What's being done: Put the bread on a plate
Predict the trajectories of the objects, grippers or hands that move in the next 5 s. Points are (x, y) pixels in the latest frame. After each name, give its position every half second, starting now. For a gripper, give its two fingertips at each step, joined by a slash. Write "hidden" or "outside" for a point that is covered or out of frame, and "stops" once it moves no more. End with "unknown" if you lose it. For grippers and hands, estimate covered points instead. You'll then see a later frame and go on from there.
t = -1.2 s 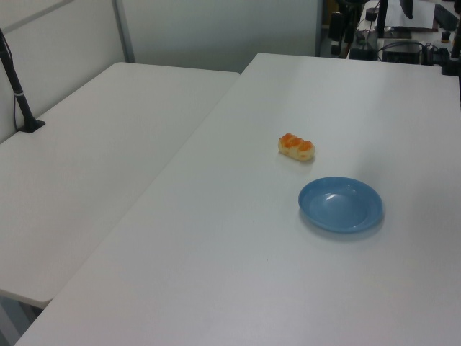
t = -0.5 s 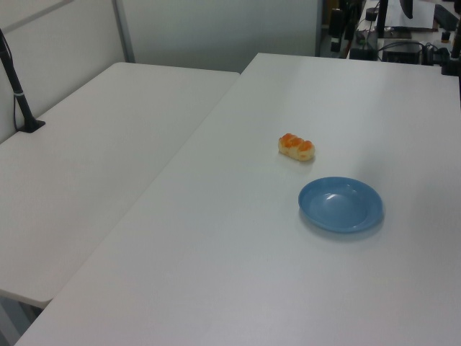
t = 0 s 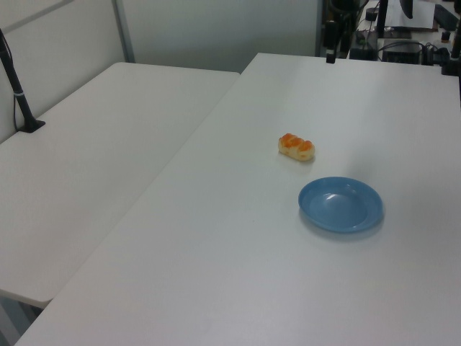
orange-topped bread roll: (296, 147) (296, 147) (296, 147) (296, 147) (296, 147) (296, 147) (295, 147) (298, 143) (308, 138) (330, 157) (343, 184)
gripper: (342, 54)/(330, 64) (315, 94)/(298, 105) (302, 140)/(283, 153) (300, 143)/(281, 155) (301, 141)/(282, 153) (299, 138)/(280, 150) (295, 140)/(280, 150) (291, 144)/(290, 145) (306, 128)/(305, 129) (324, 151)/(323, 152) (343, 180)/(342, 181)

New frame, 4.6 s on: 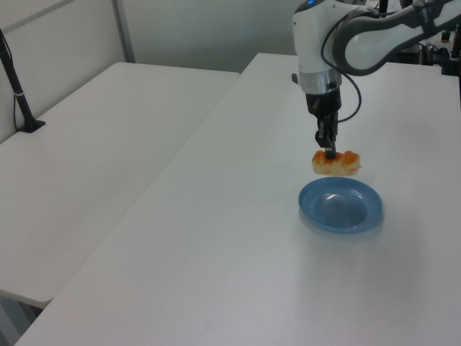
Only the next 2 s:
orange-topped bread roll: (336, 163) (345, 190) (349, 203) (350, 206) (350, 206)
gripper: (331, 157)/(330, 158) (342, 184)/(342, 185) (340, 179)/(331, 193) (336, 128)/(324, 145) (341, 76)/(329, 90)

